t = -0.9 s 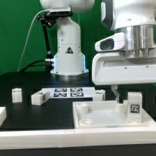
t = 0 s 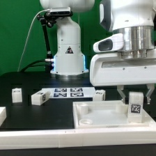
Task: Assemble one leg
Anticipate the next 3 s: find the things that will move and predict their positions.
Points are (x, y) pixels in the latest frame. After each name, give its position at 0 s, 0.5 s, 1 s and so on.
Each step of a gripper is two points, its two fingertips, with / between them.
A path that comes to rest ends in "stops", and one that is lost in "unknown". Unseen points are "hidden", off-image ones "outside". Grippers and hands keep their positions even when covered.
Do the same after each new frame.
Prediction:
white table leg with marker tags: (136, 107) (135, 107) (133, 107) (134, 107) (129, 107) (127, 107) (127, 107)
white square tabletop with corner sockets: (108, 116) (108, 115) (108, 115) (108, 115) (105, 114) stops
gripper: (129, 104)/(143, 103) (128, 102)/(140, 103) (133, 102)/(138, 104) (136, 102)/(136, 105) (132, 102)/(128, 105) (132, 102)/(127, 106) (133, 101)/(126, 107)

